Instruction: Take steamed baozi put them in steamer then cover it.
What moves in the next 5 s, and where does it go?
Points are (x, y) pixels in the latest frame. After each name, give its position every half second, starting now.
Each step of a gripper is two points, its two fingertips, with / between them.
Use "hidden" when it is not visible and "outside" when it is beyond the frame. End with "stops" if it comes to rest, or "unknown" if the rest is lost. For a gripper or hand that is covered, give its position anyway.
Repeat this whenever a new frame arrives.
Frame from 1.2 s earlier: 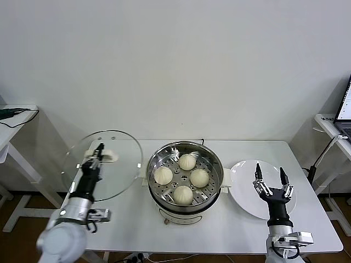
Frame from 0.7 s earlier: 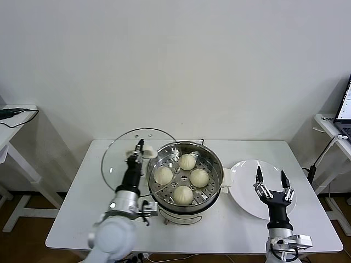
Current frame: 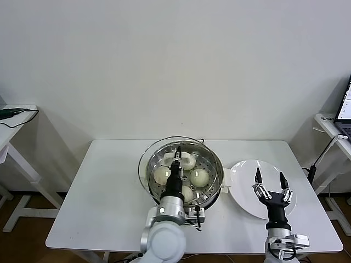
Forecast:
glass lid with white handle: (178, 171) (186, 170) (188, 172) (185, 173) stops
robot's left gripper: (177, 147)/(177, 150) (188, 146)/(188, 149) (191, 150)/(191, 152) (189, 151)/(189, 153) (187, 150)/(187, 153) (187, 152)/(187, 154) (186, 152)/(186, 157) (178, 151)/(179, 165) (156, 155)/(169, 170) (97, 149)/(127, 157) (80, 159)/(109, 164)
robot's right gripper: (284, 174)/(261, 170) (282, 175)/(259, 170) (282, 175)/(259, 171) (282, 175)/(259, 170) (278, 173)/(255, 169) (276, 173)/(254, 169) (277, 173)/(254, 169) (276, 172)/(254, 168) (276, 171)/(253, 167) (276, 168)/(252, 165) (275, 164)/(251, 162)

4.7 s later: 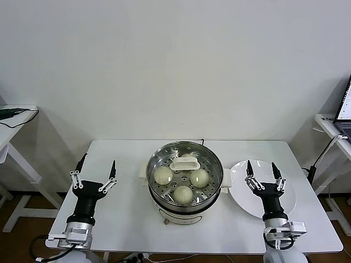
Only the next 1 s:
robot's left gripper: (87, 152)/(117, 160) (79, 162)/(107, 167) (78, 166)/(106, 171)

